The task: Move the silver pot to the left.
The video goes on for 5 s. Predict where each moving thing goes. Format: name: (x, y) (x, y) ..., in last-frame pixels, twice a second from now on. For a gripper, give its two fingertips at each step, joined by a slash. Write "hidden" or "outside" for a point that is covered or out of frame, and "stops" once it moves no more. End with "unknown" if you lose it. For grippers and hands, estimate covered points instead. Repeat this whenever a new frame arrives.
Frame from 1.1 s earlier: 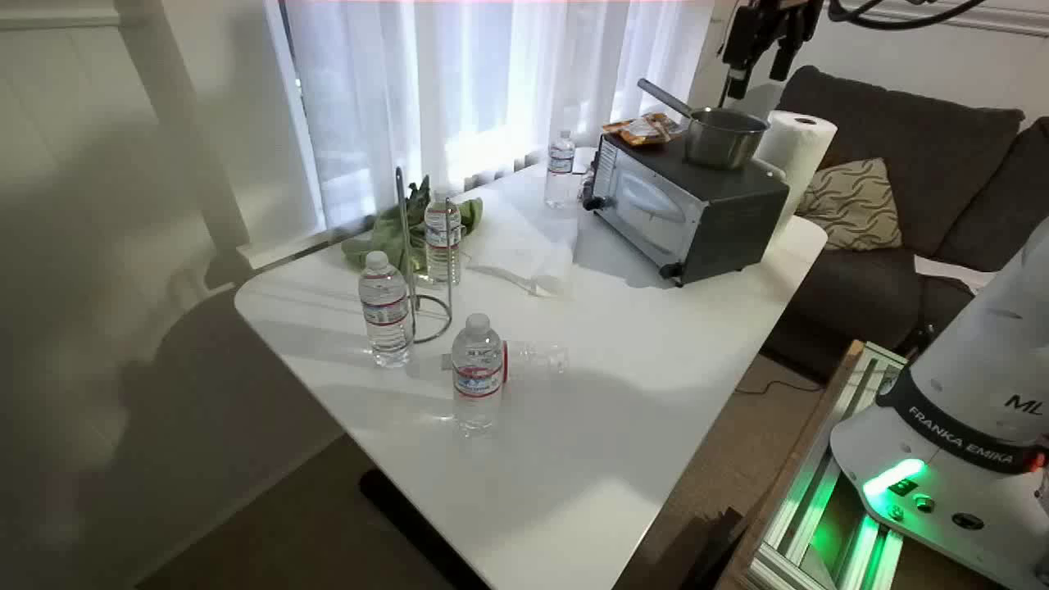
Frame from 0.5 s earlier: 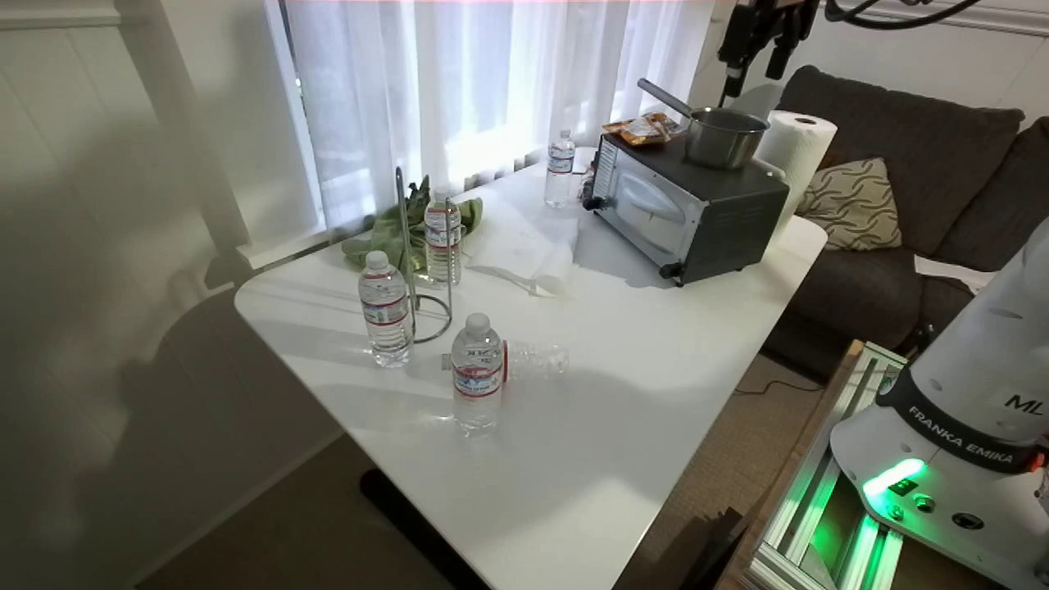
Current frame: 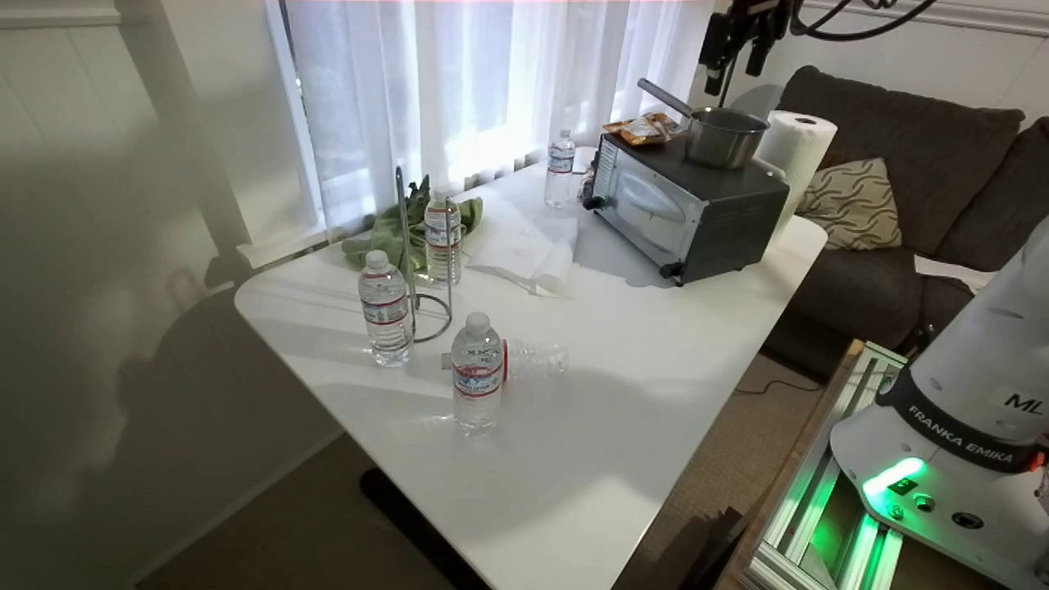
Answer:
gripper: (750, 74)/(713, 92) (738, 83)/(703, 99) (727, 100)/(698, 109) (724, 113)/(696, 120) (720, 123)/(694, 131) (716, 133)/(690, 141) (711, 135)/(686, 143) (705, 137)/(682, 143) (701, 137)/(680, 144) (698, 136)/(678, 142) (709, 119)/(683, 126)

